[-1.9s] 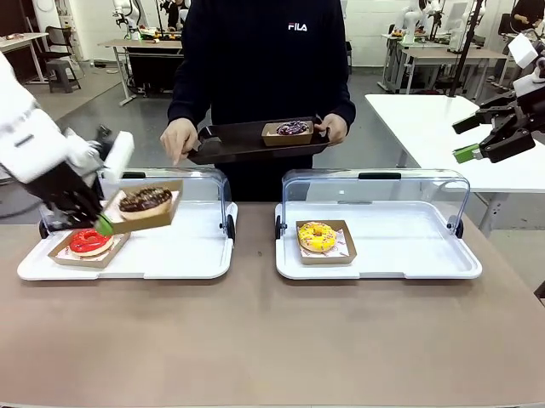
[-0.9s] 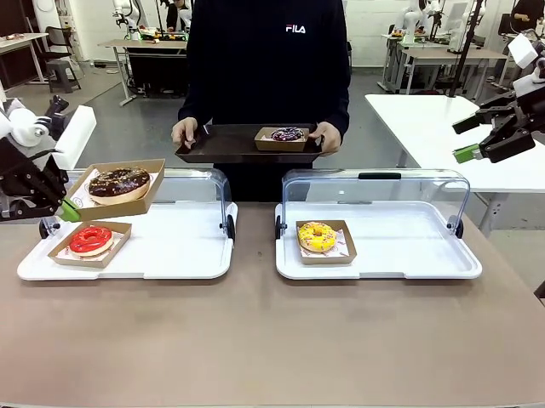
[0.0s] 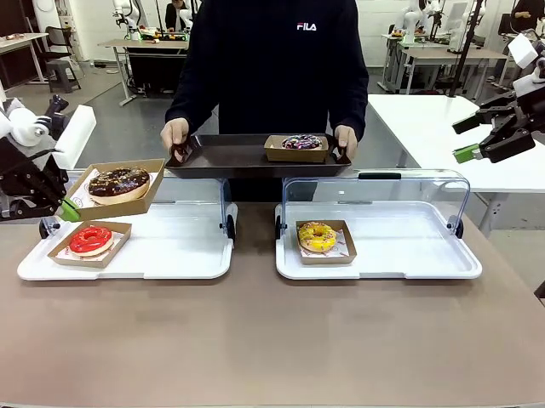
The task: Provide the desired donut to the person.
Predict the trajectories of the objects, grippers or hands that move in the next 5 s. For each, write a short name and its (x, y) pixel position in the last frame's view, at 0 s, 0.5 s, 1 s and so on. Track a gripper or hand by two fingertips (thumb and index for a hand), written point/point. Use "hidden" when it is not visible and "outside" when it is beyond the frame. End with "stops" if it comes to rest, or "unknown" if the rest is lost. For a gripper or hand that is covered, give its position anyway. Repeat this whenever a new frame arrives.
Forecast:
chocolate donut in paper box: (116, 190) (116, 190) (116, 190) (136, 173) (210, 132) (223, 138) (222, 153) stops
left gripper: (77, 220)/(77, 211) (77, 220)/(77, 211) (77, 220)/(77, 211) (100, 200)/(101, 192) (184, 149)/(186, 142) (198, 151)/(201, 144) (196, 163)/(199, 156) (195, 163)/(202, 152) (191, 164)/(202, 145) (184, 165)/(198, 143) (183, 165)/(198, 143)

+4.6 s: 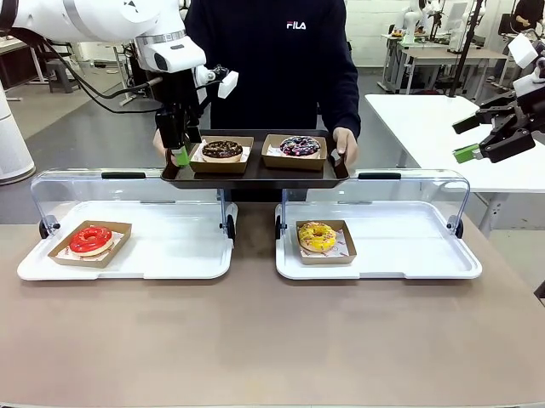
chocolate donut in paper box: (221, 155) (221, 150) (257, 142) (292, 134) (359, 134) (435, 136) hidden (471, 159) stops
dark brown serving tray: (255, 159) (254, 153) (287, 145) (320, 136) (373, 133) (431, 132) (455, 147) (462, 153) stops
white-drizzled dark donut in paper box: (295, 152) (293, 145) (316, 134) (339, 122) (375, 119) (415, 118) hidden hidden (445, 141) stops
left gripper: (182, 165)/(198, 143) (183, 165)/(198, 143) (182, 164)/(196, 142) (180, 163)/(194, 141) (112, 184)/(125, 159) (28, 212)/(39, 182) (6, 213)/(13, 184) (5, 208)/(11, 179) (5, 199)/(9, 170) (7, 189)/(9, 159) (8, 187)/(10, 156)
hand on the left: (172, 144)/(169, 159) (174, 139)/(171, 154) (217, 136)/(217, 152) (260, 134)/(263, 151) (345, 137)/(345, 153) (441, 142)/(437, 156) (482, 160)/(476, 170) (492, 168)/(485, 177) outside outside outside
hand on the right: (341, 152)/(348, 166) (337, 145)/(344, 159) (350, 131)/(359, 140) (363, 117)/(373, 121) (383, 111)/(395, 115) (404, 108)/(418, 111) outside outside outside outside outside

